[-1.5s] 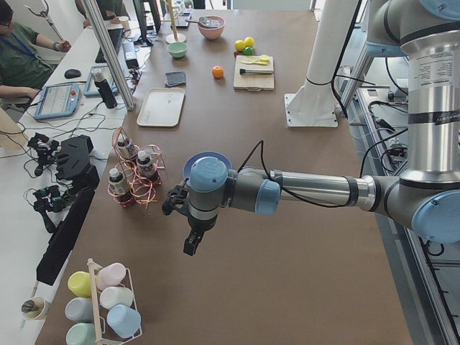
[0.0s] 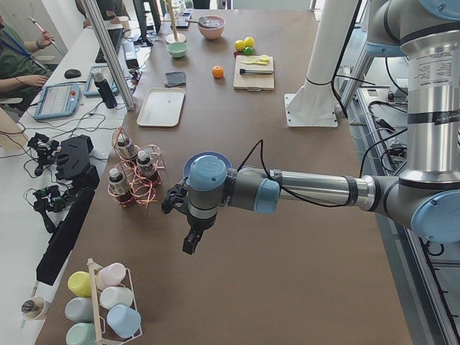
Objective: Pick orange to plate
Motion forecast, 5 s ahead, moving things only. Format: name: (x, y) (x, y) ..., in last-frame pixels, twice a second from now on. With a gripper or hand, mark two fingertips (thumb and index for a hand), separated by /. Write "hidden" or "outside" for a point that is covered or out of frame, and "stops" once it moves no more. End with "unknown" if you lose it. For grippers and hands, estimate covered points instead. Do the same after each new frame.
human hand on the left: (44, 76)/(48, 80) (44, 78)/(48, 82) (44, 81)/(47, 84) (42, 83)/(45, 86) (41, 83)/(44, 86) (49, 64)/(55, 68) (43, 54)/(49, 59) (38, 45)/(43, 49) (34, 38)/(39, 42) (37, 41)/(42, 44) (40, 43)/(45, 47)
human hand on the right: (47, 33)/(53, 38) (37, 25)/(44, 28) (29, 17)/(36, 19) (24, 9)/(30, 10) (19, 2)/(25, 4) (19, 9)/(26, 10) (17, 8)/(24, 10) (14, 8)/(21, 9) (13, 8)/(20, 9) (17, 10)/(23, 11) (21, 11)/(27, 13)
robot's left gripper: (191, 250)/(205, 226) (191, 249)/(203, 225) (194, 252)/(206, 228) (195, 252)/(207, 228) (195, 251)/(206, 228) (195, 249)/(207, 225) (195, 235)/(205, 212) (202, 205)/(208, 184) (208, 197)/(212, 178) (204, 199)/(208, 181) (205, 196)/(207, 186)

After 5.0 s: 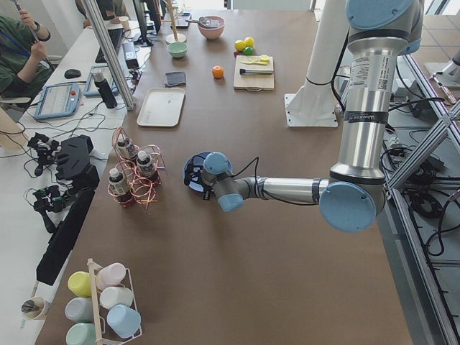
blue plate: (208, 172) (209, 169) (204, 156) (204, 137) (211, 112) (218, 104) stops
human hand on the left: (40, 43)/(45, 47) (40, 43)/(45, 47) (39, 44)/(43, 47) (32, 34)/(37, 38) (19, 14)/(26, 19) stops
human hand on the right: (21, 11)/(27, 13) (20, 11)/(27, 13) (18, 13)/(24, 15) (18, 16)/(24, 17) (21, 18)/(26, 20) (22, 20)/(26, 22) stops
robot's left gripper: (205, 196)/(207, 186) (206, 190)/(206, 189) (199, 175)/(199, 174) (199, 148)/(199, 147) (211, 128)/(211, 127) (223, 117)/(222, 116) (223, 118)/(222, 117) (217, 120)/(215, 110) (203, 119)/(201, 103) (197, 119)/(196, 103) (197, 119)/(196, 103)
robot's right gripper: (225, 9)/(225, 5) (225, 9)/(225, 5) (224, 8)/(225, 4) (222, 8)/(223, 4) (214, 19)/(217, 14) (209, 34)/(212, 29) (209, 43)/(213, 38) (212, 49)/(215, 43) (214, 61)/(216, 54) (216, 71)/(217, 64) (216, 76)/(218, 69)

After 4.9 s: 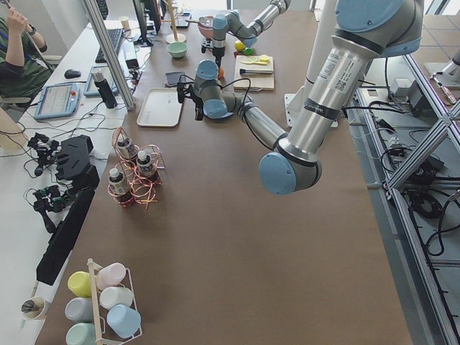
orange: (218, 72) (218, 74) (217, 77) (217, 83) (217, 97) (219, 101) stops
robot's left gripper: (197, 119)/(196, 103) (197, 119)/(196, 103) (187, 130)/(190, 113) (180, 138)/(185, 121) (176, 142)/(181, 125) (175, 143)/(180, 126) (175, 144)/(180, 127) (179, 153)/(184, 136) (182, 167)/(185, 148) (186, 203)/(193, 182) (201, 235)/(206, 211)
robot's right gripper: (217, 76)/(218, 68) (215, 76)/(216, 70) (213, 75)/(214, 70) (217, 91)/(218, 85) (215, 104)/(217, 97) (219, 109)/(220, 101) (214, 105)/(216, 95) (212, 77)/(215, 69) (213, 48)/(213, 39) (217, 21)/(216, 14) (225, 10)/(224, 4)

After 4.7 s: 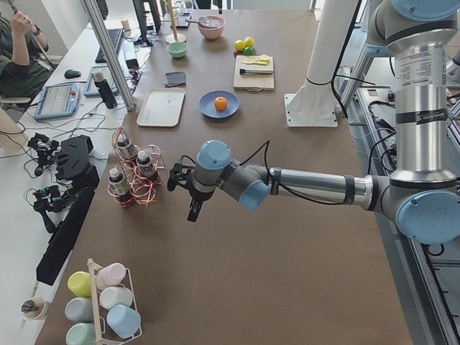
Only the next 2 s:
human hand on the left: (21, 14)/(27, 20) (21, 14)/(28, 20) (26, 22)/(33, 28) (40, 46)/(48, 51) (49, 60)/(56, 65)
robot's left gripper: (193, 220)/(199, 198) (203, 241)/(208, 216) (205, 236)/(209, 211) (207, 241)/(212, 216) (209, 244)/(213, 218)
robot's right gripper: (221, 14)/(220, 8) (227, 7)/(226, 2) (229, 4)/outside stops

